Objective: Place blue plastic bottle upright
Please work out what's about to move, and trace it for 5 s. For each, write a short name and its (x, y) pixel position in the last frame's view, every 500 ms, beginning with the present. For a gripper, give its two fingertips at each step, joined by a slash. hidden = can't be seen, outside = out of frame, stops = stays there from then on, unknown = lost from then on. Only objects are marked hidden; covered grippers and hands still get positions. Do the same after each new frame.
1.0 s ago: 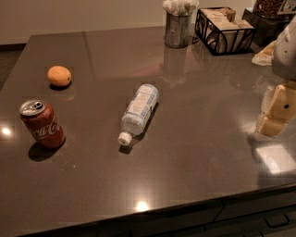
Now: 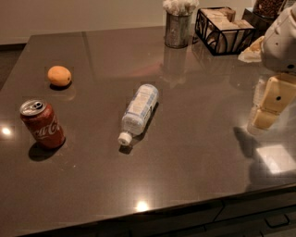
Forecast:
clear plastic bottle with blue label: (139, 113) (139, 113) (139, 113) (139, 113) (139, 113) (139, 113) (139, 113) (140, 113) (141, 114) (139, 101) (131, 90)
robot gripper: (239, 58)/(252, 131) (197, 60)/(220, 127) (156, 62)/(189, 123) (136, 70)/(176, 126) (115, 78)/(163, 129) (109, 87)/(161, 132) (106, 94)/(162, 134) (113, 102)/(154, 132) (124, 109)/(143, 127) (124, 94)/(140, 115) (117, 82)/(130, 103)

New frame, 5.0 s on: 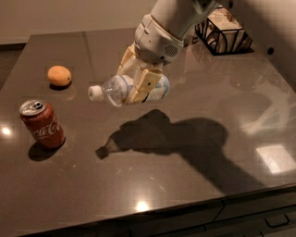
clear plastic bottle with blue label: (131, 90) (123, 86) (119, 84) (125, 86) (131, 91) (132, 96) (132, 100) (133, 102) (134, 103) (136, 101) (140, 100)
robot gripper: (117, 82)/(130, 103) (110, 75)/(118, 98) (108, 72)/(111, 94) (116, 75)/(115, 95) (123, 80)/(120, 99) (127, 84)/(123, 104) (128, 87)/(124, 106) (130, 88)/(125, 108) (132, 89)/(126, 109) (136, 85)/(127, 110) (143, 77)/(126, 118)

